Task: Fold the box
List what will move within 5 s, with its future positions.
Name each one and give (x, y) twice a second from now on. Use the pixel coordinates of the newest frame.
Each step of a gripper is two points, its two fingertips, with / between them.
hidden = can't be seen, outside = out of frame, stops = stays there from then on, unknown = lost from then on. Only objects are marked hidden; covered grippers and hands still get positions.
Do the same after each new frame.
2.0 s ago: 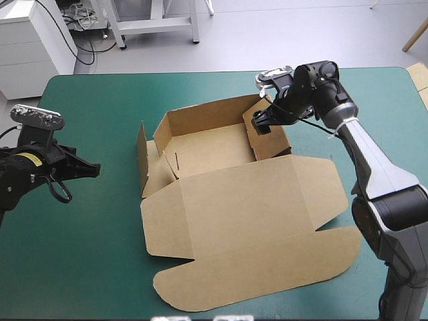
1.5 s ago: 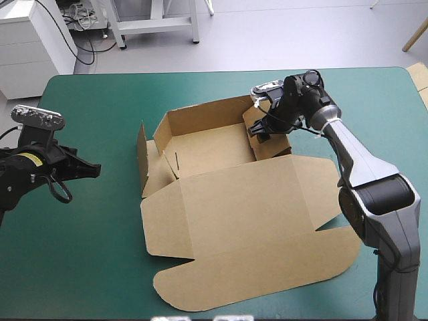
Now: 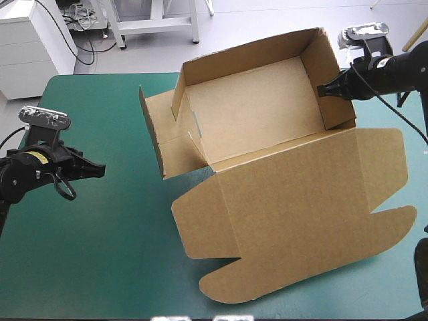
brown cardboard box: (281, 165) (277, 166) (274, 168) (271, 169) (271, 169) (272, 169) (276, 167) (281, 162) (273, 142) (260, 128) (257, 133)
left gripper: (104, 167)/(103, 175) (106, 165)/(105, 171) (107, 163)/(107, 168) (114, 160)/(115, 164) (139, 152)/(139, 156) (157, 145)/(158, 149) (169, 137)/(170, 142) (186, 128)/(188, 135) (201, 104)/(202, 110) (202, 86)/(198, 97) (200, 88)/(194, 98)
right gripper: (319, 91)/(327, 93) (318, 92)/(326, 94) (318, 93)/(326, 95) (317, 94)/(325, 96) (317, 94)/(325, 96) (314, 95)/(322, 96) (307, 95)/(316, 97) (302, 93)/(312, 94) (297, 85)/(308, 87) (292, 77)/(304, 79) (292, 79)/(304, 81)

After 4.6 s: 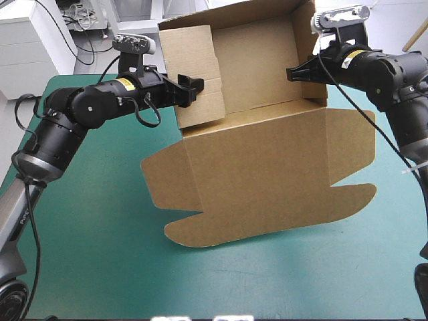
brown cardboard box: (257, 126) (257, 134) (257, 143) (256, 161) (251, 195) (257, 209) stops
left gripper: (202, 82)/(197, 96) (199, 89)/(193, 98) (197, 96)/(190, 101) (196, 109)/(187, 110) (197, 133)/(187, 133) (200, 147)/(192, 147) (202, 135)/(193, 139) (204, 123)/(194, 131) (201, 123)/(191, 133) (176, 177)/(168, 186) (151, 231)/(145, 239)
right gripper: (291, 76)/(304, 78) (292, 80)/(304, 82) (293, 84)/(305, 86) (294, 98)/(304, 99) (292, 127)/(300, 126) (292, 142)/(300, 141) (285, 139)/(301, 138) (277, 135)/(301, 135) (272, 132)/(301, 132) (277, 131)/(304, 129) (283, 130)/(306, 125)

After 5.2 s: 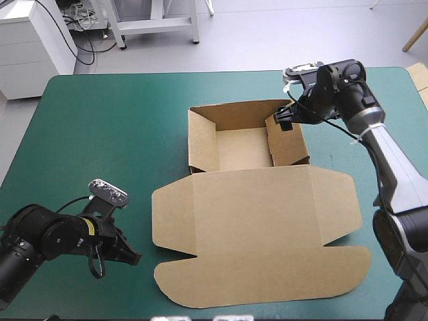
brown cardboard box: (257, 209) (258, 209) (259, 209) (289, 193) (326, 173) (368, 167) (377, 168) stops
left gripper: (140, 255)/(135, 263) (141, 256)/(136, 264) (142, 257)/(137, 265) (141, 258)/(137, 266) (141, 260)/(136, 268) (141, 260)/(136, 268) (141, 260)/(136, 268) (142, 259)/(136, 267) (144, 253)/(139, 261) (135, 239)/(136, 261) (119, 248)/(123, 288)
right gripper: (286, 129)/(308, 124) (288, 134)/(303, 130) (290, 139)/(299, 137) (325, 126)/(333, 125) (368, 110)/(377, 109) (418, 110)/(420, 112) (427, 113)/(427, 119) (417, 112)/(427, 119) (404, 93)/(421, 101) (344, 131)/(364, 128) (311, 218)/(328, 199)

